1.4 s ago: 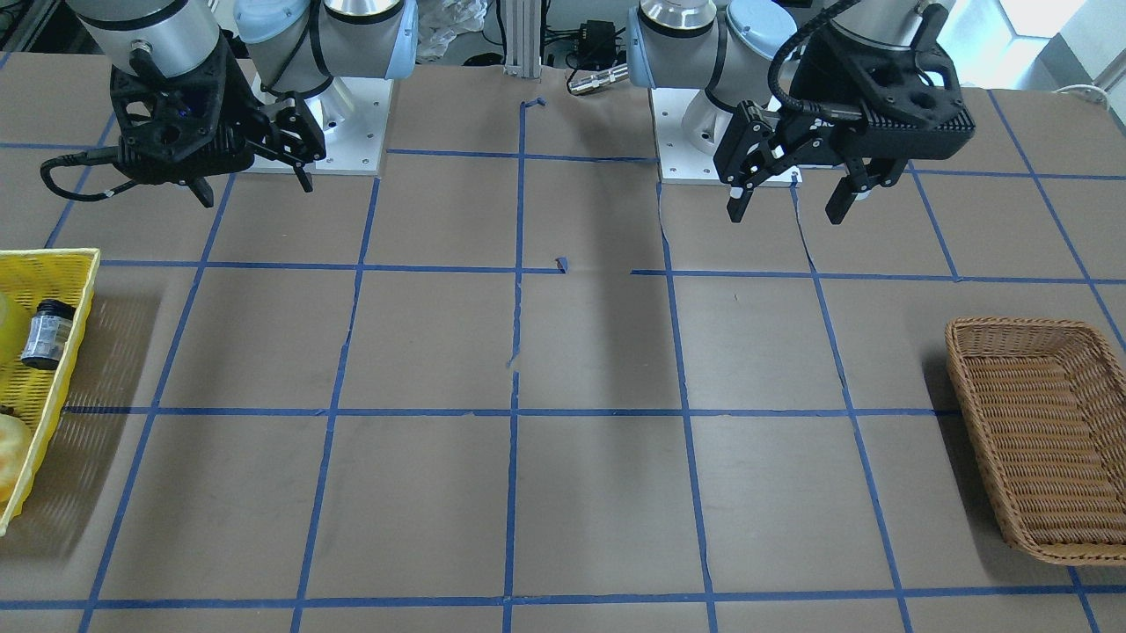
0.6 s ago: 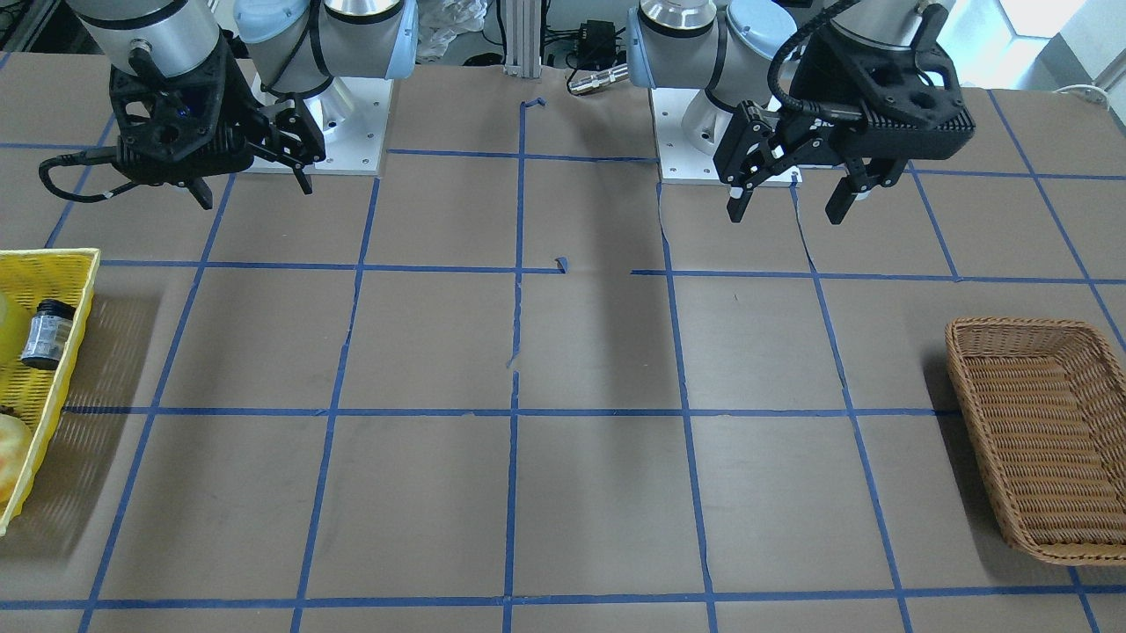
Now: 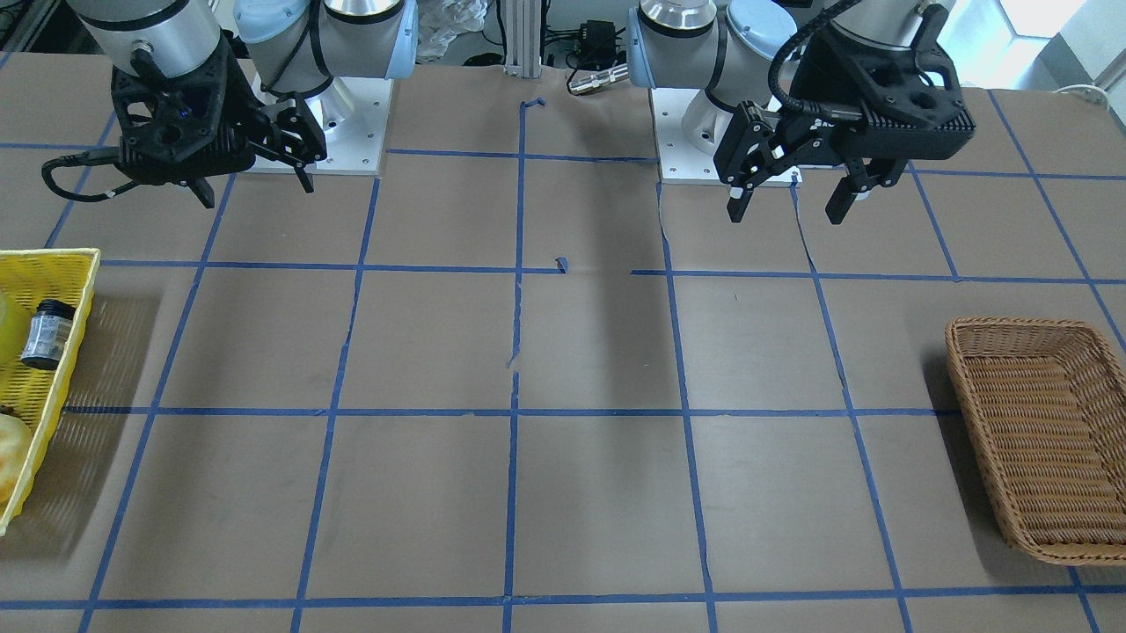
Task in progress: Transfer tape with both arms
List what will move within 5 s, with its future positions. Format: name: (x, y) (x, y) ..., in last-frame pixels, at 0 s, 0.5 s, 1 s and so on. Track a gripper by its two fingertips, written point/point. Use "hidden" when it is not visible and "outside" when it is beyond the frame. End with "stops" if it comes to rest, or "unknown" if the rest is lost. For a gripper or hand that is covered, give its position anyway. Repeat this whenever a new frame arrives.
robot's right gripper: (306, 187)/(216, 201) (307, 189)/(217, 202) (307, 191)/(217, 204) (308, 193)/(219, 206) (309, 193)/(220, 206) (308, 195)/(219, 208) (238, 240)/(144, 252) (62, 267)/outside outside (12, 309)/outside (29, 301)/outside

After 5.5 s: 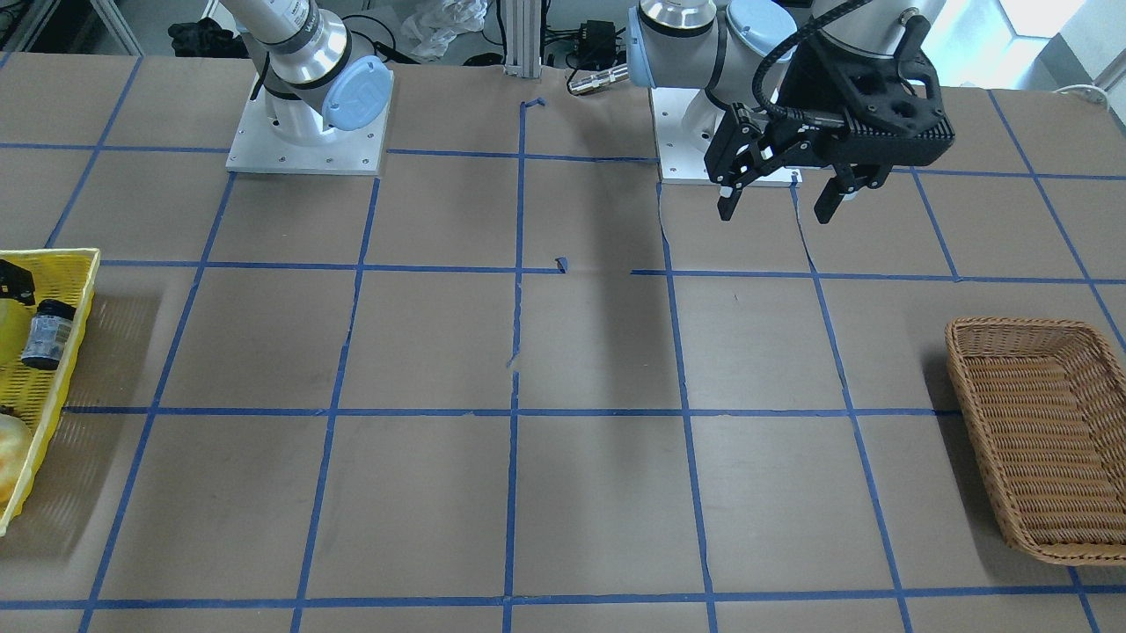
yellow tape roll: (3, 327) hidden hidden hidden hidden hidden (386, 394) (485, 416) (497, 418) (509, 420) (517, 422)
robot's left gripper: (815, 217)/(727, 214) (815, 217)/(727, 214) (815, 217)/(727, 214) (816, 217)/(728, 214) (819, 215)/(730, 213) (818, 215)/(730, 213) (818, 215)/(730, 213) (818, 215)/(730, 213) (819, 216)/(731, 215) (814, 231)/(729, 230) (769, 296)/(688, 294)
robot's right gripper: (28, 299)/outside (30, 306)/outside (9, 312)/outside outside outside (208, 333)/(190, 332) (447, 389)/(430, 386) (541, 413)/(526, 408) (553, 421)/(534, 414) (534, 422)/(471, 404) (324, 377)/(246, 362)

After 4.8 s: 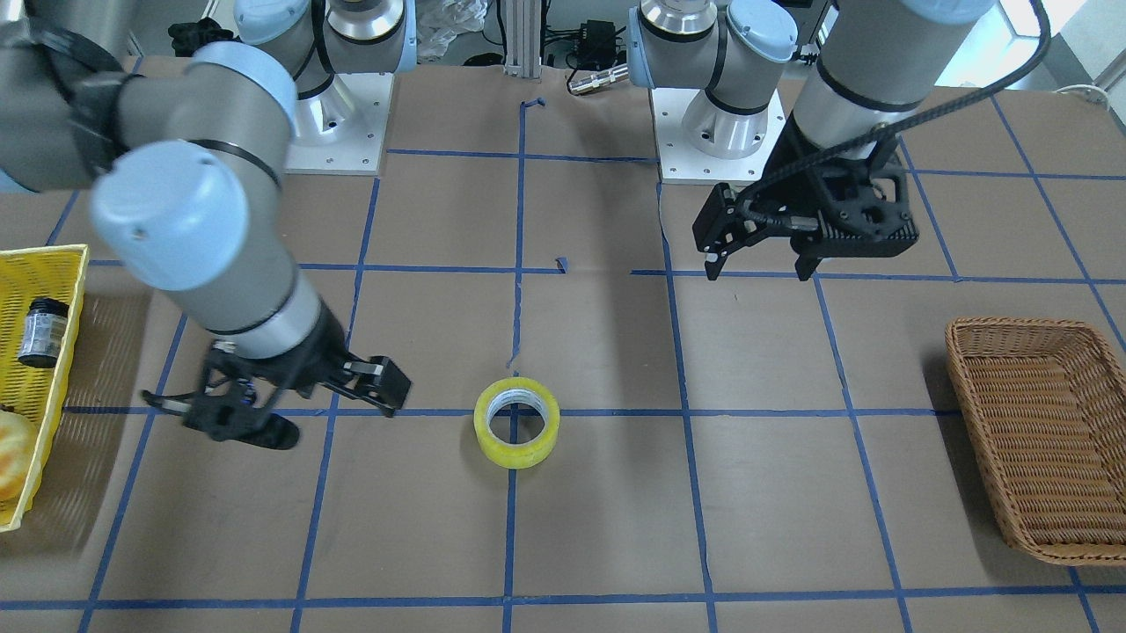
yellow tape roll: (517, 422) (517, 422) (517, 422) (517, 422) (564, 427) (682, 440) (800, 453) (1009, 425) (1049, 427) (1045, 437) (1043, 442)
robot's left gripper: (793, 271)/(711, 270) (681, 368)/(605, 365) (604, 415)/(535, 410) (581, 421)/(526, 418) (554, 425)/(538, 423) (626, 443)/(610, 443) (835, 456)/(817, 456) (1058, 436)/(1040, 434) (1110, 448)/(1094, 445) (1077, 451)/(1048, 445) (1090, 444)/(1020, 429)
robot's right gripper: (395, 405)/(320, 387) (221, 287)/(133, 273) (215, 250)/(124, 236) (258, 236)/(167, 226) (288, 228)/(196, 223) (290, 227)/(197, 223) (290, 225)/(197, 224) (306, 224)/(215, 227) stops

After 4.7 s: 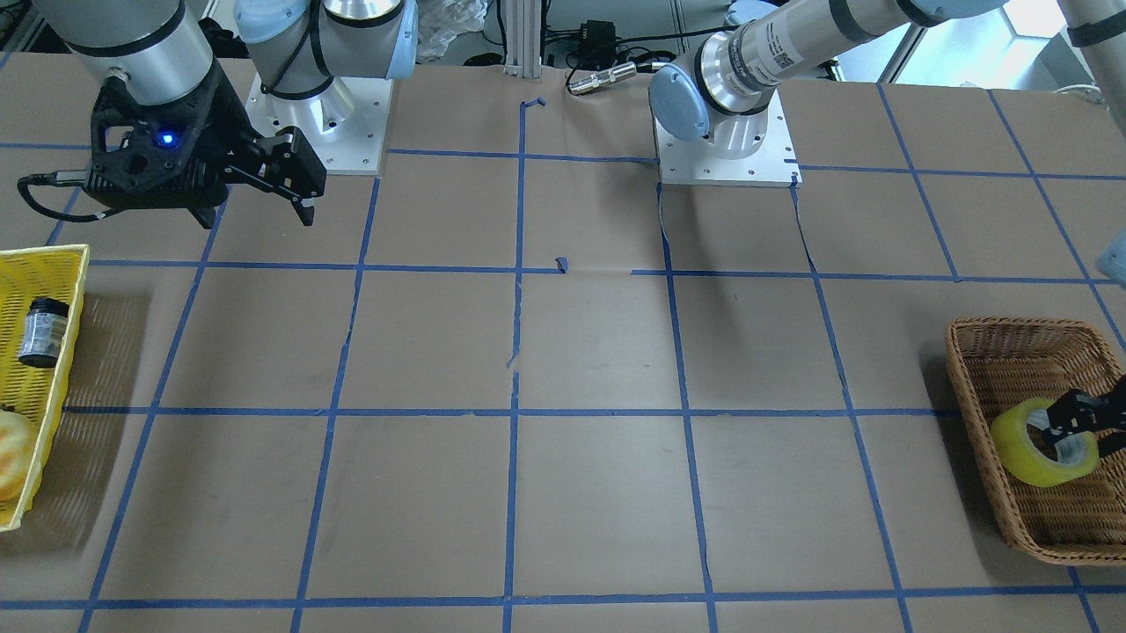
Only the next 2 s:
robot's left gripper: (1088, 450)/(1045, 441) (1047, 426)/(973, 413) (866, 359)/(783, 359) (763, 257)/(679, 261) (814, 227)/(730, 234)

